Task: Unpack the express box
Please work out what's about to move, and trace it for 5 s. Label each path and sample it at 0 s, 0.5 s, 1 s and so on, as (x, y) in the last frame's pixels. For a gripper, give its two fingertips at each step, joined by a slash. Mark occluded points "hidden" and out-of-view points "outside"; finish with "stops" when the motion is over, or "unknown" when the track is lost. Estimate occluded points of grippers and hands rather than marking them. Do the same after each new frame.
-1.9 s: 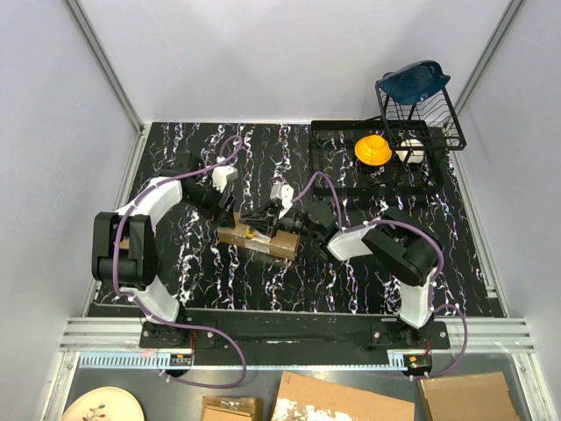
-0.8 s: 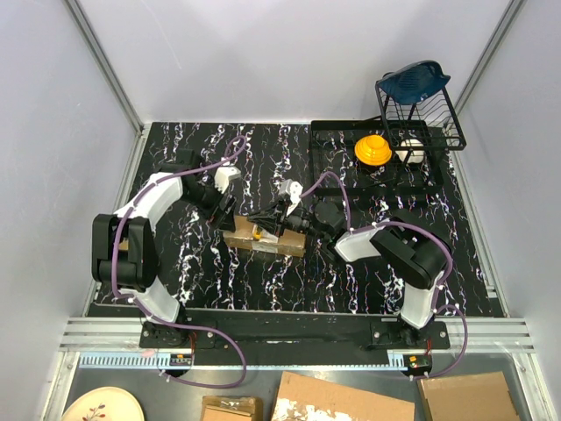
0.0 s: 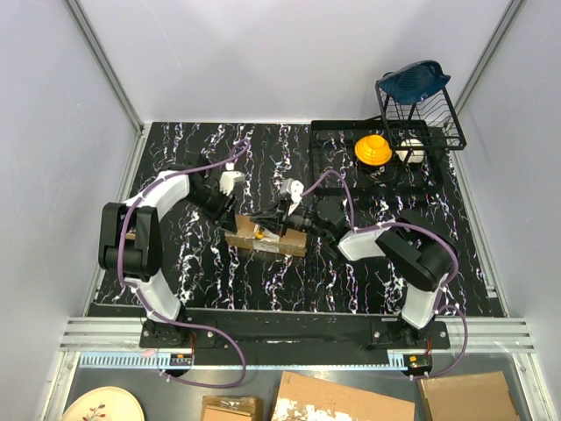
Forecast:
yellow utility knife: (261, 231) (265, 232) (268, 232) (272, 233) (276, 233) (277, 234) (279, 234) (280, 234) (280, 233) (282, 233) (285, 235)
right gripper: (252, 218)/(259, 226) (257, 220)/(263, 228) (261, 221)/(267, 228) (266, 222)/(271, 229) (271, 223)/(276, 230) (273, 224)/(278, 231) (276, 225)/(281, 231) (277, 224)/(282, 231) (278, 223)/(283, 230) (279, 223)/(285, 230) (281, 226)/(287, 233)

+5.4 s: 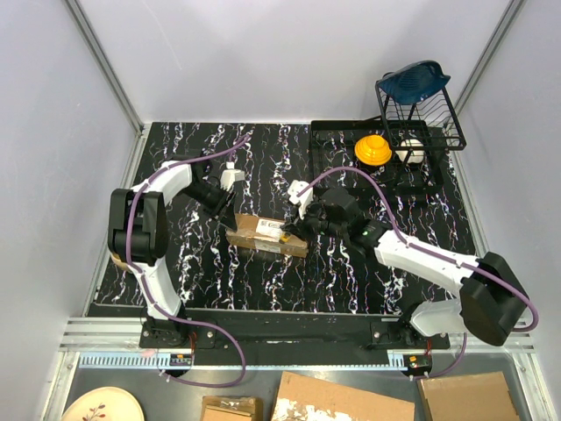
brown cardboard express box: (267, 235) (268, 234) (264, 231) (257, 227) (259, 226) (262, 227) (264, 227) (265, 229) (262, 228) stops
yellow utility knife: (287, 236) (288, 235) (280, 234) (268, 232) (262, 229) (263, 228) (267, 229) (270, 230) (268, 229) (265, 227) (264, 226)
left gripper: (229, 227)/(237, 231) (228, 226)/(236, 230) (226, 220)/(236, 223) (224, 211)/(236, 214) (238, 204)/(250, 206) (246, 205)/(259, 207) (248, 206)/(260, 209) (246, 209)/(259, 211) (233, 210)/(247, 213) (237, 212)/(251, 216) (238, 203)/(251, 206)
right gripper: (282, 226)/(288, 233) (286, 228)/(290, 233) (278, 227)/(283, 232) (265, 225)/(271, 231) (259, 222)/(265, 228) (259, 219)/(266, 226) (263, 220)/(269, 226) (265, 222)/(272, 228) (264, 220)/(271, 226) (261, 217)/(268, 223) (260, 216)/(267, 223)

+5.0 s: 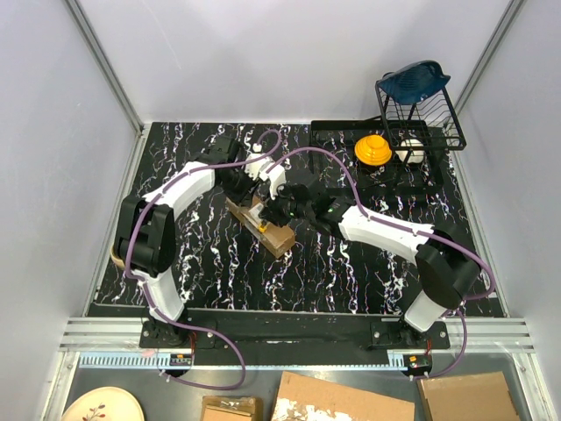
brown cardboard express box: (261, 226) (265, 225) (268, 225) (274, 226) (277, 227) stops
yellow utility knife: (264, 226) (267, 227) (272, 228) (280, 230) (282, 232) (278, 236) (278, 236) (279, 231) (277, 228) (277, 221) (275, 219)
left gripper: (238, 203)/(251, 206) (240, 202)/(251, 203) (244, 203)/(255, 204) (248, 206)/(260, 206) (246, 207)/(259, 208) (236, 218)/(252, 221) (235, 223)/(256, 228) (232, 220)/(256, 224) (222, 224)/(255, 227) (226, 227)/(260, 232) (230, 238)/(265, 243)
right gripper: (260, 216)/(267, 223) (264, 220)/(271, 226) (269, 221)/(275, 227) (277, 224)/(284, 230) (279, 225)/(286, 231) (275, 228)/(281, 234) (275, 227)/(281, 233) (277, 221)/(283, 228) (276, 217)/(282, 224) (281, 210)/(286, 216) (281, 207)/(286, 213)

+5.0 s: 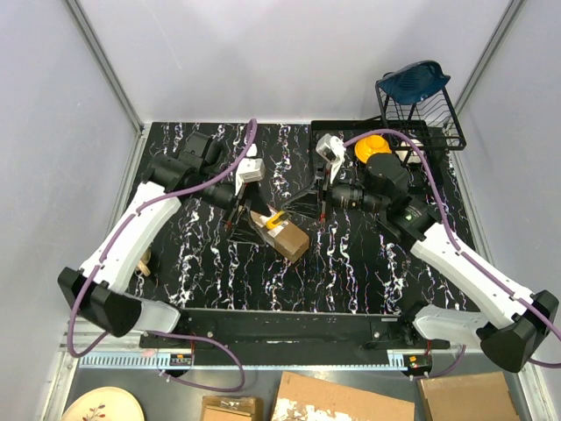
yellow utility knife: (275, 219) (278, 208) (286, 197) (292, 186) (295, 176) (287, 205) (279, 227) (276, 222) (277, 222) (280, 225) (284, 229)
left gripper: (231, 239)/(266, 244) (243, 233)/(274, 237) (258, 223)/(284, 227) (266, 215)/(288, 217) (271, 208)/(289, 208) (250, 201)/(265, 202) (235, 200)/(248, 201) (239, 205)/(251, 205) (244, 207)/(256, 208) (247, 207)/(258, 207) (249, 205)/(259, 205)
right gripper: (281, 207)/(286, 212) (279, 195)/(281, 203) (281, 184)/(280, 195) (279, 180)/(279, 190) (275, 179)/(278, 187) (272, 204)/(274, 212) (269, 222)/(270, 230) (266, 218)/(266, 226) (266, 219)/(267, 227) (272, 221)/(271, 229) (278, 224)/(275, 231)

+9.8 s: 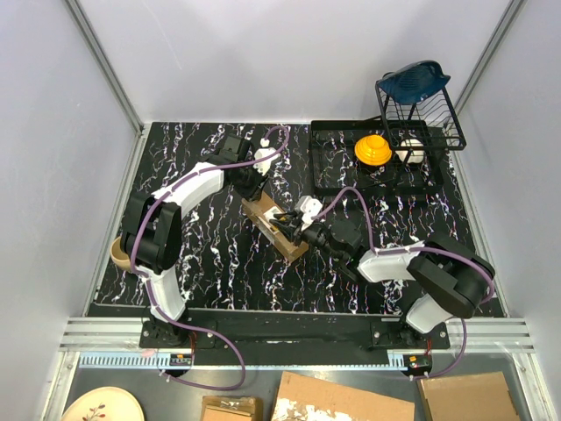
yellow utility knife: (280, 221) (281, 225) (285, 229) (285, 231) (283, 232) (281, 234) (280, 237) (278, 240) (281, 240) (287, 233) (284, 230)
left gripper: (250, 200)/(260, 199) (250, 200)/(260, 199) (250, 200)/(260, 199) (250, 200)/(260, 199) (249, 199)/(260, 199) (248, 199)/(260, 199) (247, 200)/(259, 200) (245, 201)/(257, 201) (249, 199)/(261, 199) (263, 205)/(275, 207) (264, 208)/(277, 210)
right gripper: (274, 215)/(271, 222) (275, 219)/(272, 226) (280, 223)/(276, 230) (281, 224)/(278, 231) (280, 225)/(278, 231) (279, 227)/(278, 233) (278, 230)/(279, 236) (278, 233)/(279, 240) (281, 233)/(283, 240) (287, 226)/(290, 233) (284, 224)/(288, 231)

